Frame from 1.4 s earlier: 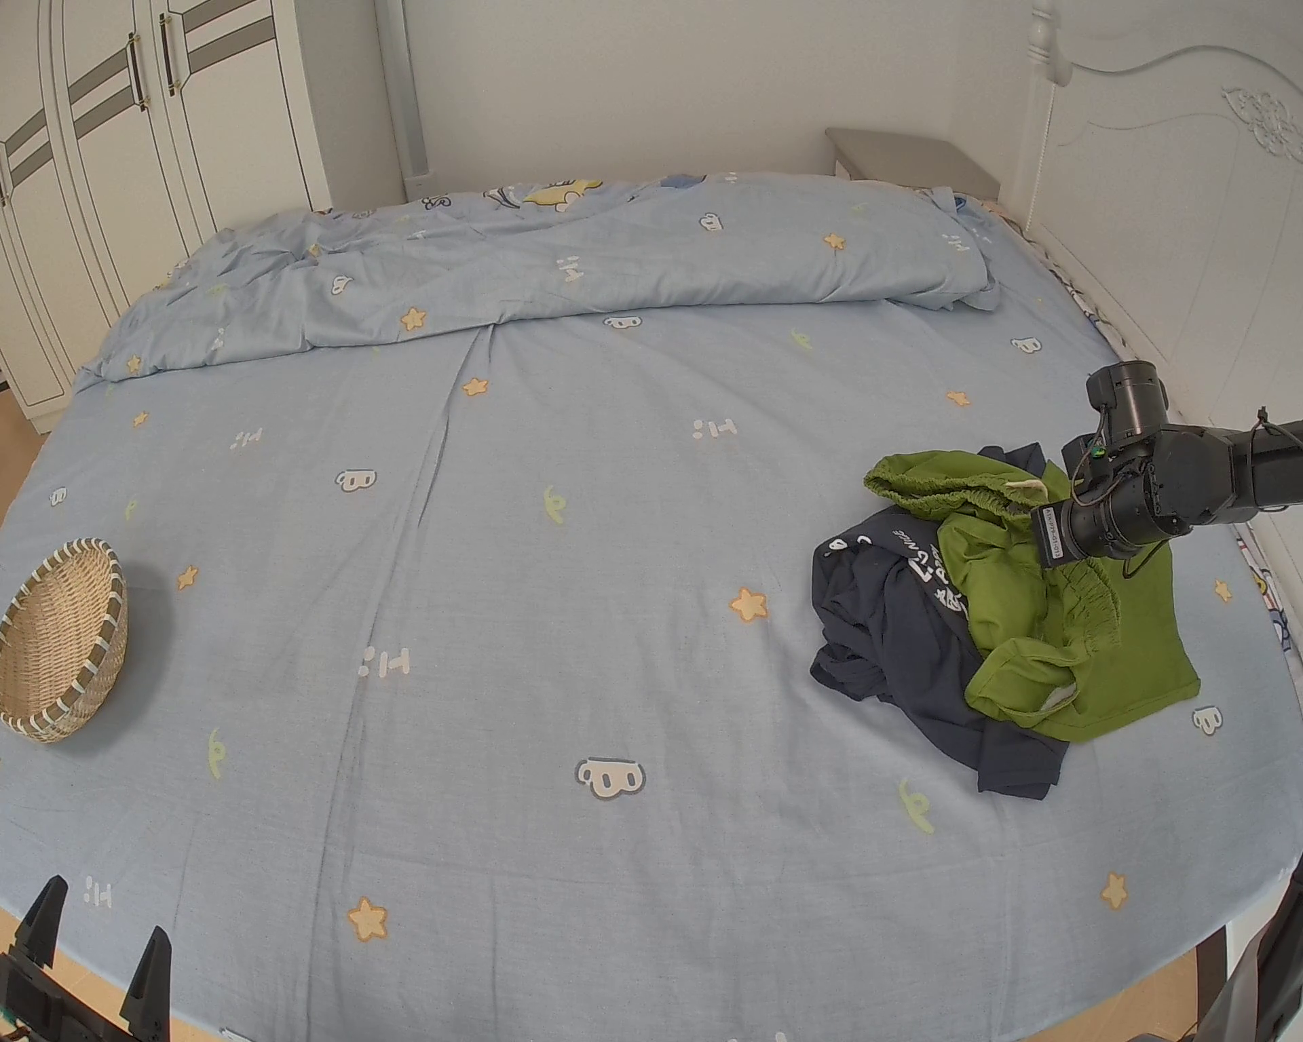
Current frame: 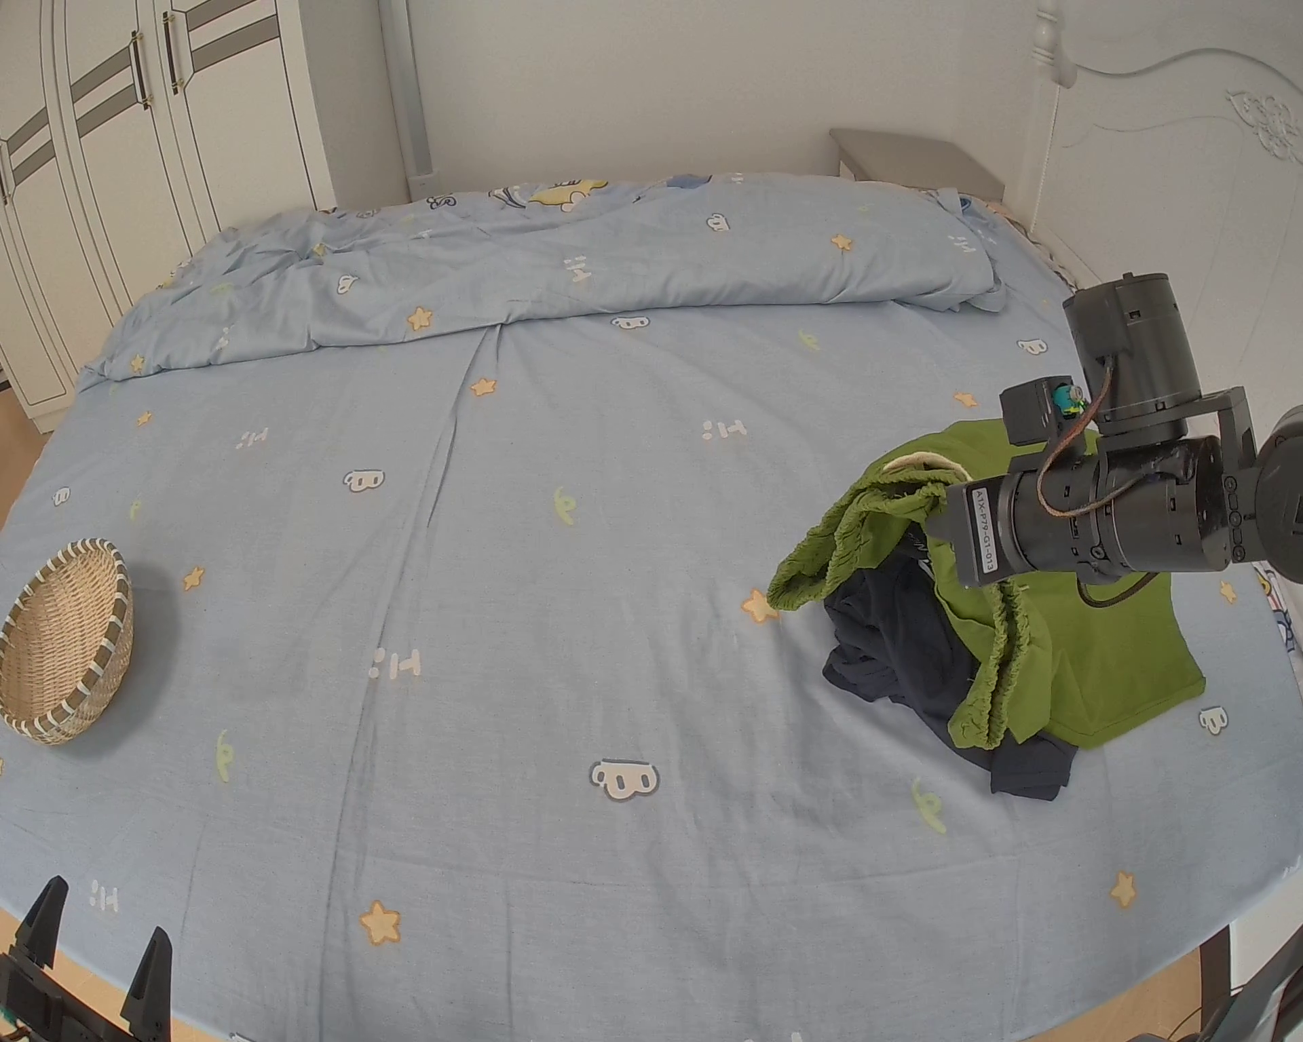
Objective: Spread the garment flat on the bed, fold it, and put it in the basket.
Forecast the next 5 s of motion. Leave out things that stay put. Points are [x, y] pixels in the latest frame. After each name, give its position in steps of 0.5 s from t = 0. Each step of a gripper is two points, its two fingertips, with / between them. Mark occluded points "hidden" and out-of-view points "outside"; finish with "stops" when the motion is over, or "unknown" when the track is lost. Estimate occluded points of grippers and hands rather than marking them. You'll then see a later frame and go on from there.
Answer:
green drawstring shorts: [1016, 580] [988, 600] [959, 619] [914, 640] [801, 663] [725, 684] [713, 694] stops
robot's left gripper: [58, 873]/[151, 924] [58, 873]/[151, 924] [58, 873]/[151, 924] [58, 873]/[151, 924] [58, 873]/[151, 923] [58, 873]/[151, 923] [58, 873]/[151, 924] [59, 872]/[157, 929] [5, 815]/[87, 886] [191, 797]/[242, 819] [335, 746]/[417, 730]
robot's right gripper: [923, 521]/[933, 518] [926, 517]/[936, 514] [920, 515]/[930, 512] [754, 512]/[766, 508] [545, 538]/[560, 534] [423, 565]/[547, 526] [443, 551]/[607, 528] [776, 601]/[877, 606] [970, 680]/[1013, 669] [1029, 612]/[1046, 623] [1022, 608]/[1049, 626]

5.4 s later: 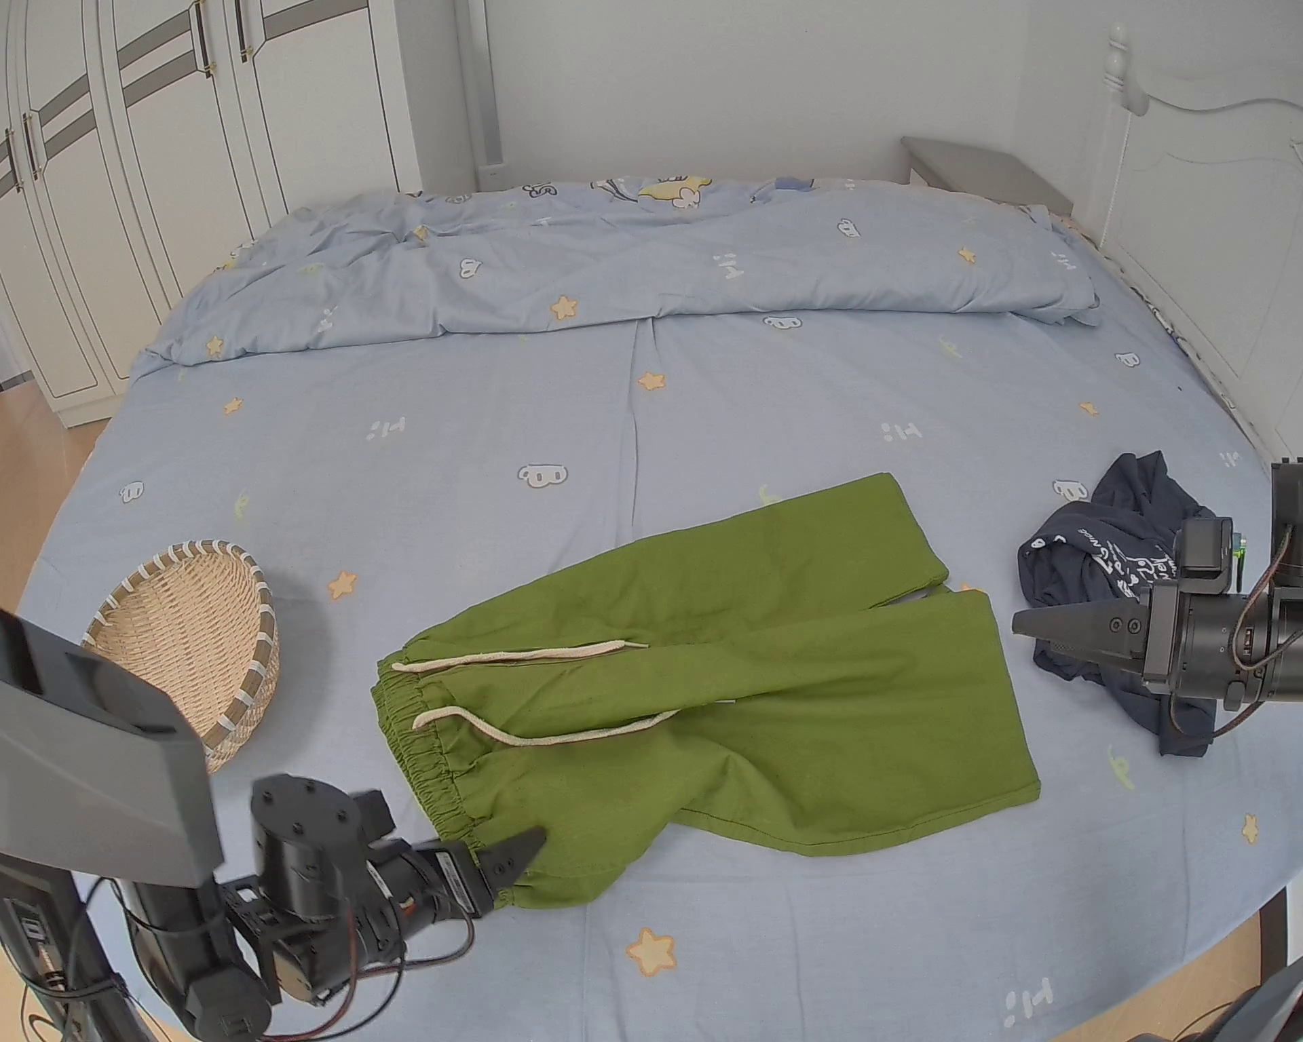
robot's left gripper: [434, 830]/[528, 819] [450, 880]/[549, 873] [463, 860]/[548, 850] [499, 844]/[508, 843] [450, 797]/[457, 796] [432, 771]/[438, 770] [423, 760]/[429, 759] [424, 760]/[430, 759] [423, 759]/[430, 759] [423, 762]/[430, 762] [417, 838]/[424, 839]
robot's right gripper: [1012, 622]/[1048, 639] [1006, 635]/[1045, 652] [1007, 635]/[1046, 652] [1007, 634]/[1046, 652] [1020, 672]/[1065, 668] [1007, 732]/[1055, 730] [976, 741]/[1029, 746] [962, 758]/[1018, 764] [948, 767]/[1002, 771] [973, 779]/[975, 780] [999, 809]/[1002, 809]

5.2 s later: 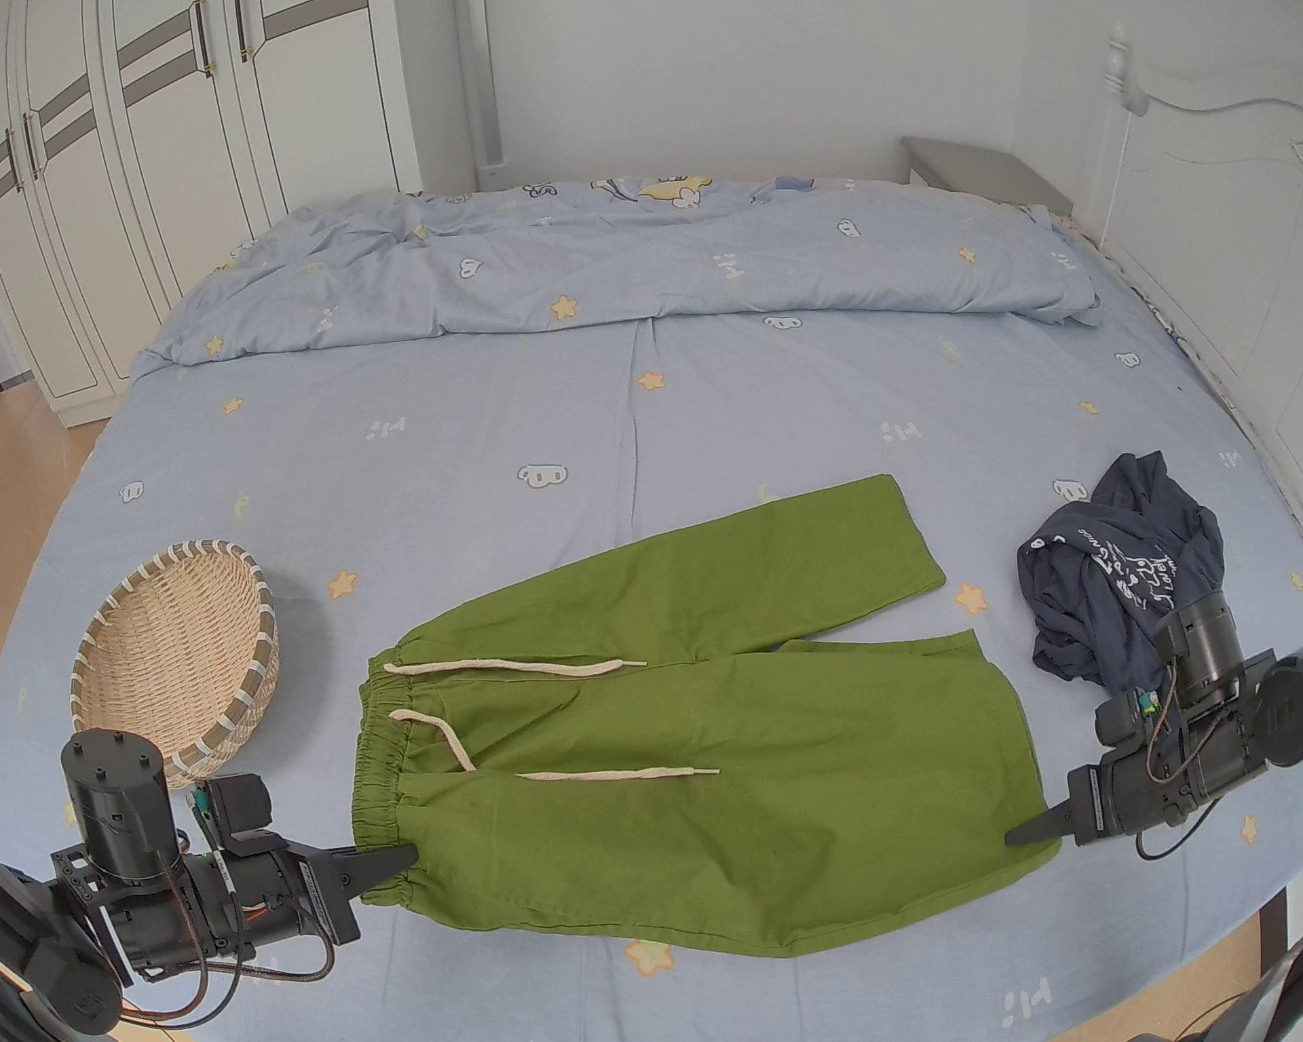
green drawstring shorts: [708, 733] [713, 751] [712, 761] stops
robot's left gripper: [399, 841]/[405, 842] [388, 843]/[394, 845] [396, 887]/[403, 889] [384, 881]/[391, 882] [392, 891]/[398, 893] [391, 897]/[405, 902] [334, 850]/[412, 870] [290, 711]/[352, 678] [314, 704]/[374, 648] [345, 711]/[405, 653] [368, 708]/[426, 646]
robot's right gripper: [1002, 834]/[1005, 834] [1022, 875]/[1025, 874] [1023, 892]/[1026, 891] [1023, 895]/[1027, 893] [1016, 906]/[1019, 904] [1009, 914]/[1027, 906] [985, 912]/[1055, 882] [1015, 786]/[1082, 759] [1048, 689]/[1109, 668] [1053, 687]/[1113, 665] [1049, 698]/[1110, 675]

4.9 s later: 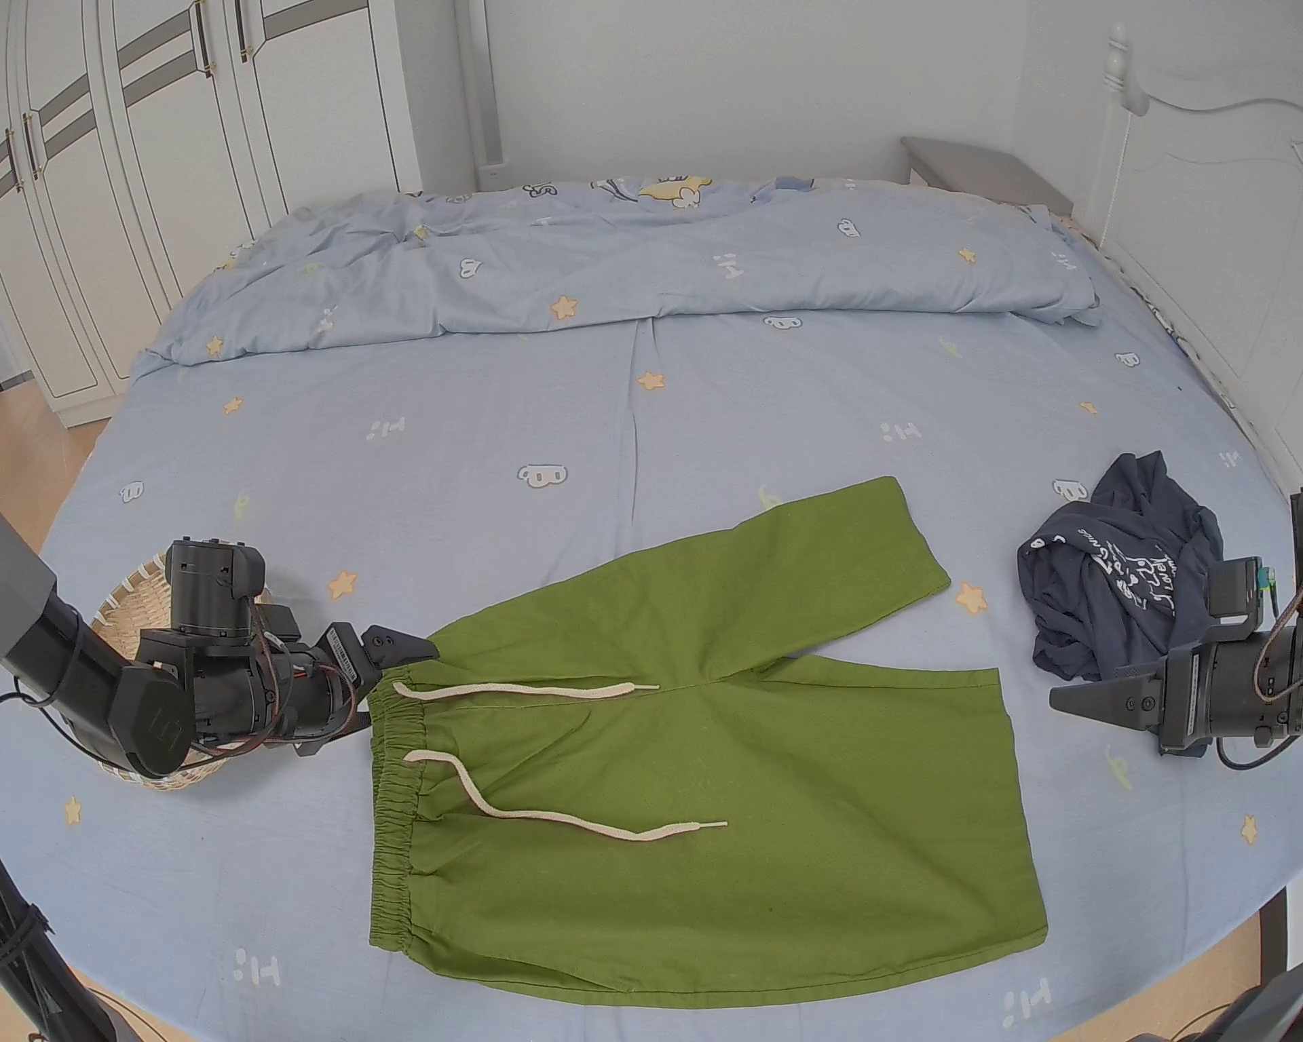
green drawstring shorts: [711, 769] [711, 770] [714, 771] [733, 780] [749, 793] [751, 804] stops
robot's left gripper: [367, 707]/[426, 645] [371, 705]/[423, 647] [403, 686]/[408, 681] [457, 693]/[463, 689] [557, 851]/[564, 852] [573, 921]/[580, 922] [550, 913]/[624, 932] [484, 908]/[573, 929] [415, 802]/[493, 798] [444, 790]/[521, 780] [461, 818]/[541, 812]
robot's right gripper: [1050, 696]/[1110, 673] [1047, 704]/[1108, 680] [1048, 702]/[1109, 679] [1046, 705]/[1108, 681] [1047, 706]/[1109, 681] [1045, 712]/[1107, 685] [1044, 714]/[1106, 686] [1042, 716]/[1103, 689] [1039, 718]/[1101, 690] stops

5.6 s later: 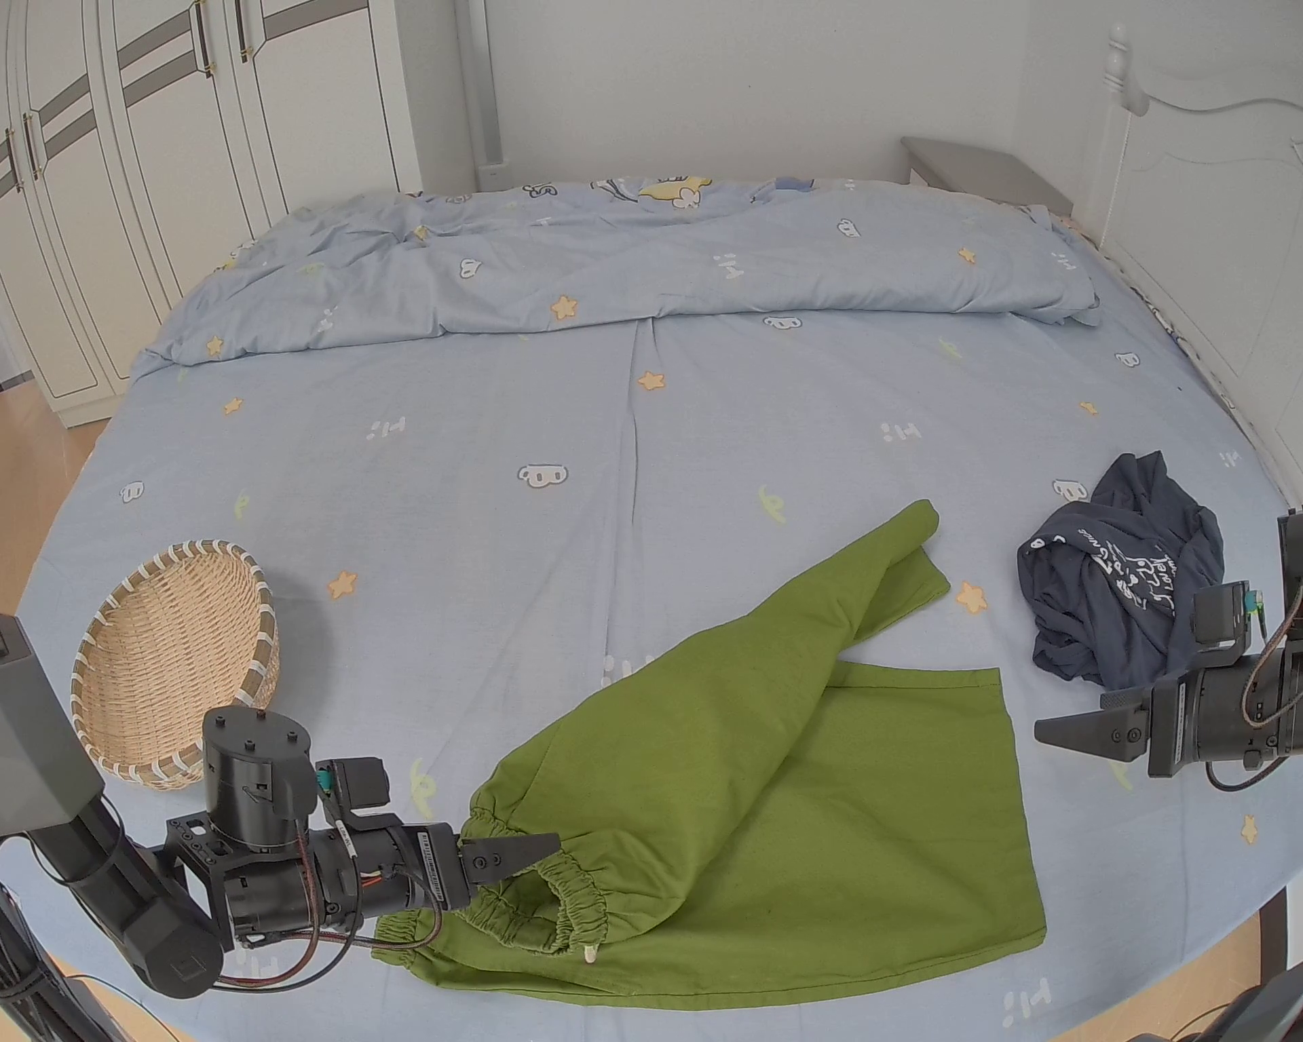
green drawstring shorts: [749, 808] [749, 808] [751, 806] [748, 803] [713, 771] [695, 742] stops
robot's left gripper: [465, 832]/[547, 831] [471, 833]/[554, 832] [513, 826]/[520, 826] [507, 785]/[513, 784] [438, 619]/[445, 618] [410, 494]/[416, 492] stops
robot's right gripper: [1034, 728]/[1097, 699] [1034, 728]/[1096, 699] [1034, 728]/[1096, 699] [1037, 711]/[1098, 683] [1038, 541]/[1085, 539] [957, 475]/[1009, 494] [901, 566]/[957, 582] [886, 563]/[944, 578] [879, 569]/[939, 583] [872, 571]/[909, 582] [905, 588]/[910, 590]

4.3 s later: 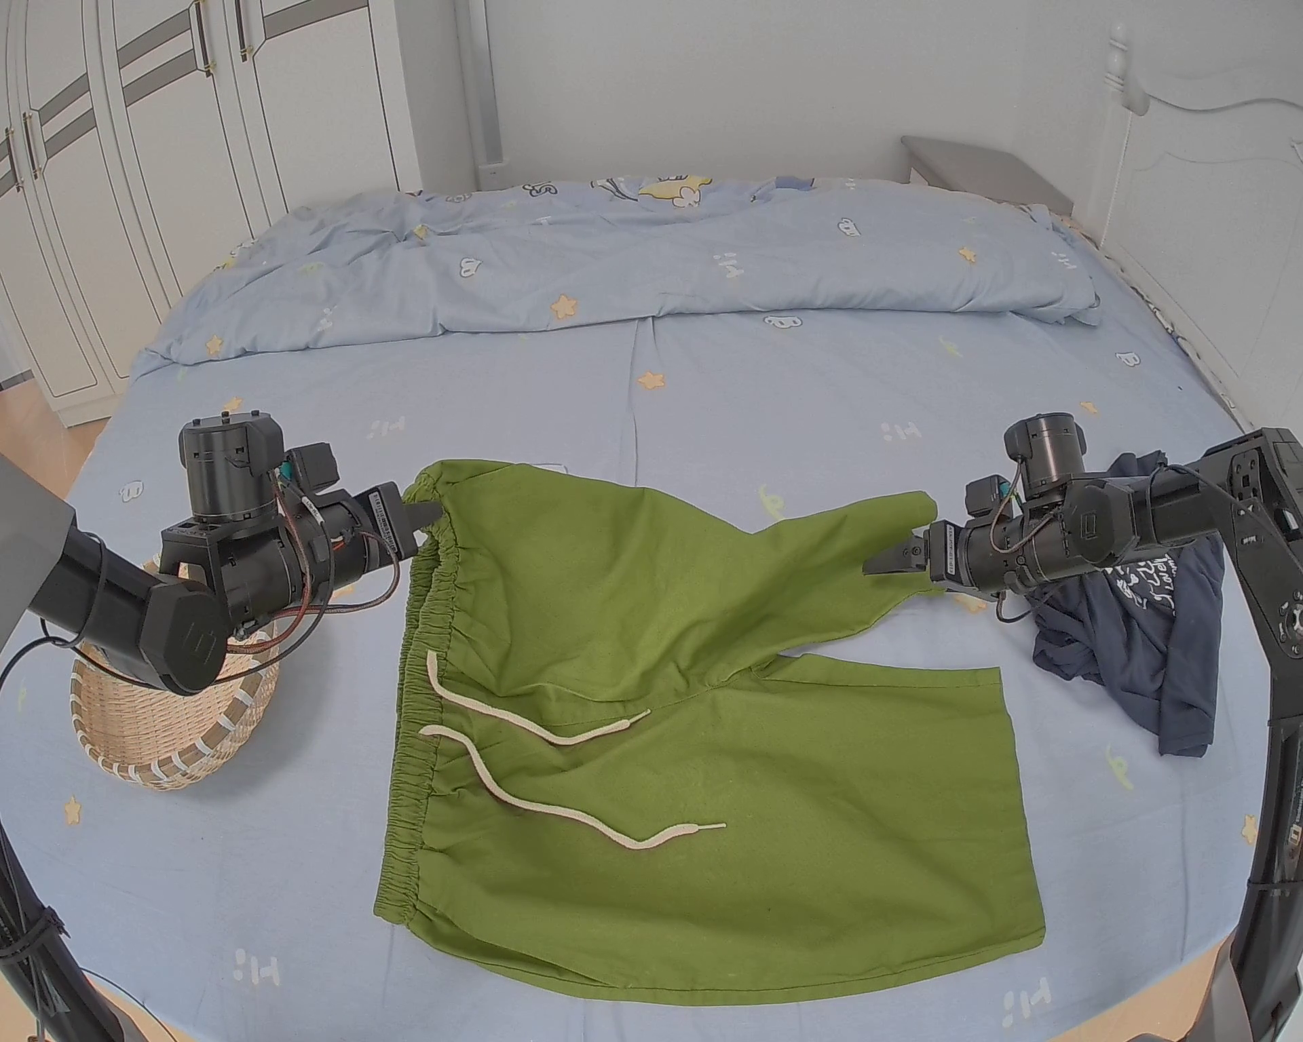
robot's left gripper: [424, 503]/[431, 501] [422, 500]/[428, 498] [418, 495]/[424, 493] [414, 490]/[420, 488] [420, 504]/[426, 501] [372, 514]/[438, 483] [356, 533]/[425, 498] [389, 615]/[465, 584] [406, 640]/[484, 615] [423, 680]/[505, 663] [426, 739]/[509, 729]
robot's right gripper: [861, 567]/[920, 584] [895, 580]/[900, 581] [926, 612]/[931, 613] [937, 622]/[942, 623] [942, 644]/[947, 645] [929, 635]/[986, 647] [952, 514]/[1006, 536] [919, 407]/[963, 444] [889, 458]/[931, 490] [878, 491]/[922, 524] [866, 505]/[909, 538]

